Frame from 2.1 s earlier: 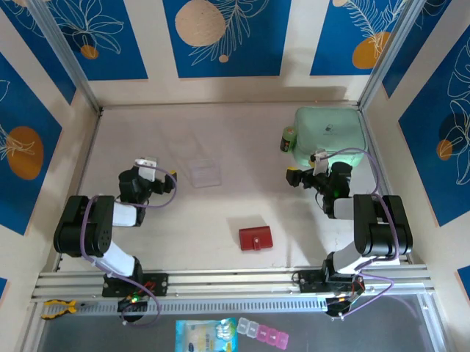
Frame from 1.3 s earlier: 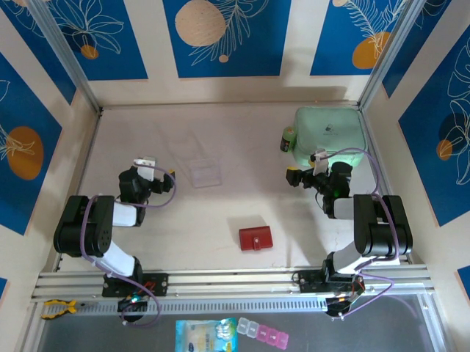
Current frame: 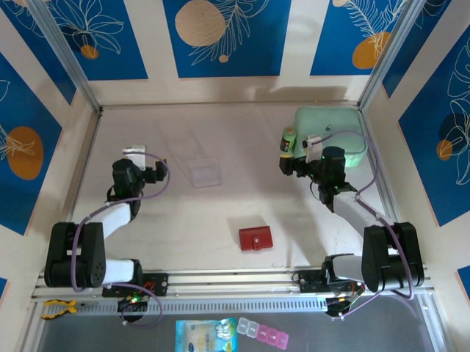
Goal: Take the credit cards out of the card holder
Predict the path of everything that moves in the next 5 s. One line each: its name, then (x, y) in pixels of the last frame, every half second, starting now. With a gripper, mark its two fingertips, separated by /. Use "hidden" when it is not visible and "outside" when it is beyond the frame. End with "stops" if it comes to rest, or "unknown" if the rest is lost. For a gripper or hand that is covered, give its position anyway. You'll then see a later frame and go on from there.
clear plastic card stand: (205, 173) (205, 173) (205, 173) (205, 173) (216, 172) (226, 170) (238, 168) (245, 166) stops
robot's left gripper: (135, 159)/(161, 160) (130, 154)/(156, 152) (124, 160)/(152, 159) (129, 161)/(156, 161) stops
robot's right gripper: (283, 157)/(305, 151) (250, 153)/(268, 150) (226, 163)/(234, 163) (218, 167)/(223, 167) (219, 171)/(224, 171) (225, 169)/(225, 169) (256, 167)/(256, 167) (260, 165)/(260, 165) (258, 164)/(262, 164) (256, 177)/(263, 177) (245, 235)/(263, 235)

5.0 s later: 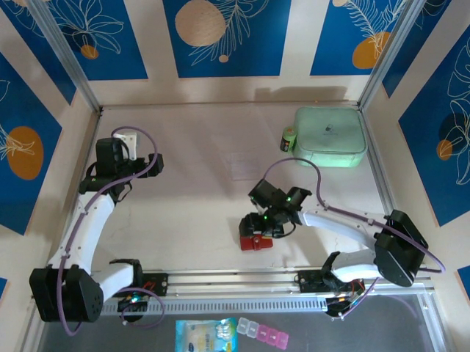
red leather card holder: (256, 238) (251, 236) (246, 234) (239, 235) (234, 236) (237, 233) (236, 220) (236, 206) stops
robot's left gripper: (132, 160)/(158, 159) (131, 158)/(158, 158) (131, 159)/(157, 158) (131, 159)/(158, 159) (131, 160)/(158, 159) (132, 160)/(158, 159) (146, 164)/(169, 159) (190, 187)/(209, 181) (214, 192)/(225, 186) (222, 200)/(224, 199) (226, 201)/(226, 201)
robot's right gripper: (246, 234)/(263, 234) (245, 249)/(267, 252) (237, 227)/(260, 232) (224, 229)/(248, 228) (223, 237)/(247, 232) (231, 239)/(250, 235) (231, 220)/(248, 218) (230, 211)/(248, 210) (233, 204)/(252, 205) (241, 201)/(251, 202) (236, 201)/(245, 200)

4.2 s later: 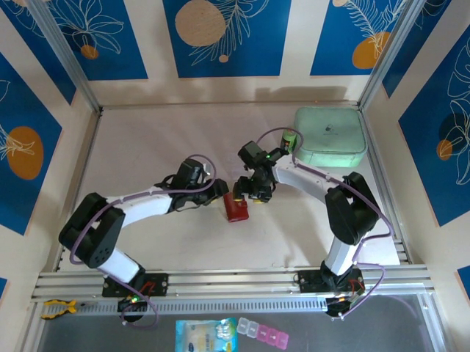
robot's left gripper: (220, 195)/(228, 191) (224, 201)/(224, 200) (227, 203)/(228, 202) (229, 205)/(229, 204) (229, 206)/(230, 205) (230, 206)/(230, 206) (231, 206)/(231, 205) (232, 204)/(233, 204) (229, 203)/(231, 202) (229, 202)/(231, 200) (224, 195)/(227, 193)
robot's right gripper: (239, 199)/(255, 201) (238, 200)/(247, 200) (237, 204)/(246, 203) (239, 205)/(246, 204) (240, 205)/(244, 204) (243, 203)/(243, 203) (252, 200)/(252, 200) (256, 199)/(261, 199) (252, 201)/(257, 201) stops

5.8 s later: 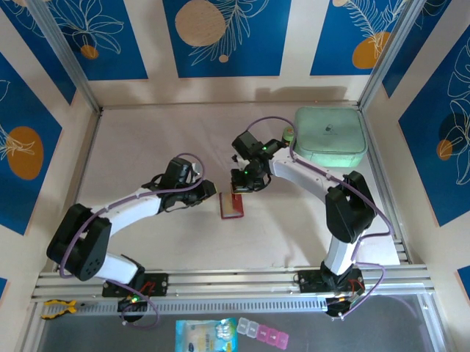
robot's left gripper: (211, 194)/(215, 191) (211, 200)/(214, 199) (211, 205)/(213, 204) (211, 207)/(212, 207) (211, 209)/(211, 209) (210, 208)/(210, 207) (214, 209)/(214, 209) (213, 212)/(213, 212) (212, 212)/(213, 212) (211, 210)/(211, 210) (214, 205)/(214, 205)
robot's right gripper: (237, 192)/(238, 192) (237, 191)/(238, 191) (255, 202)/(256, 202) (260, 204)/(260, 204) (259, 204)/(270, 204) (260, 194)/(272, 193) (237, 201)/(251, 198) (245, 203)/(264, 200) stops

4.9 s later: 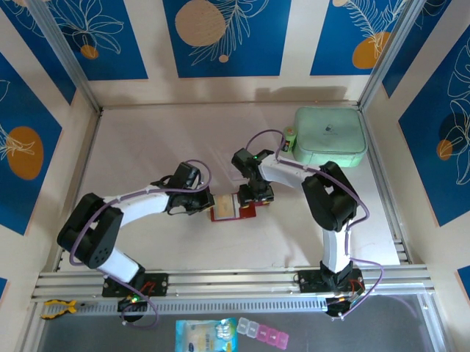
robot's right gripper: (249, 205)/(264, 201) (236, 196)/(249, 195) (229, 202)/(235, 202) (228, 203)/(233, 204) (229, 203)/(232, 204) (229, 203)/(235, 204) (231, 203)/(238, 204) (232, 200)/(238, 202) (229, 199)/(236, 201) stops

